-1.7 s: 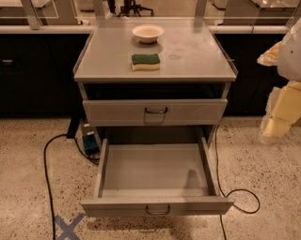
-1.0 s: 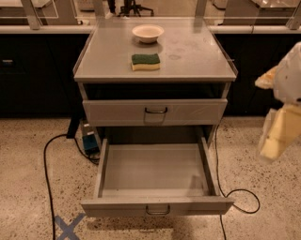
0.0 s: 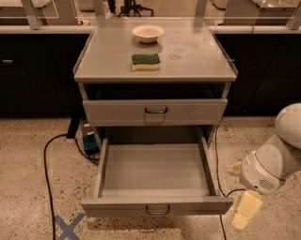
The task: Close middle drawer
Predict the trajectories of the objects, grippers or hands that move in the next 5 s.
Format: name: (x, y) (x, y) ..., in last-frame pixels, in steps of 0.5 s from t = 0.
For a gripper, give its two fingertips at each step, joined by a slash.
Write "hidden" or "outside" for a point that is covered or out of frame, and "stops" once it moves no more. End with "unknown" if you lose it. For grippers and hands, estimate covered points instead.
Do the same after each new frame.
gray drawer with metal handle: (156, 178) (156, 178) (156, 178) (156, 178) (156, 178) (156, 178) (156, 178) (156, 178) (156, 178) (156, 175) (155, 168)
robot gripper with yellow fingers: (228, 170)/(237, 228) (221, 183)/(228, 236) (218, 188)/(224, 238) (212, 190)/(218, 238) (197, 192)/(201, 237) (187, 200)/(192, 238) (182, 209)/(188, 238) (184, 214)/(189, 238) (184, 212)/(187, 238) (181, 206)/(182, 237) (174, 196)/(175, 228)

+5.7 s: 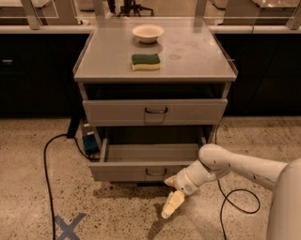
gray drawer with metal handle: (153, 157) (153, 157) (153, 154) (153, 152) (153, 152) (153, 150) (153, 150) (152, 147) stops
robot gripper with yellow fingers: (165, 181)/(165, 216) (166, 180)/(165, 214) (166, 173)/(165, 204) (167, 165)/(165, 193) (169, 163)/(165, 191) (169, 157)/(162, 184) (169, 156)/(161, 181) (169, 150)/(160, 176) (169, 147)/(159, 173) (167, 146)/(156, 173) (162, 149)/(152, 176)

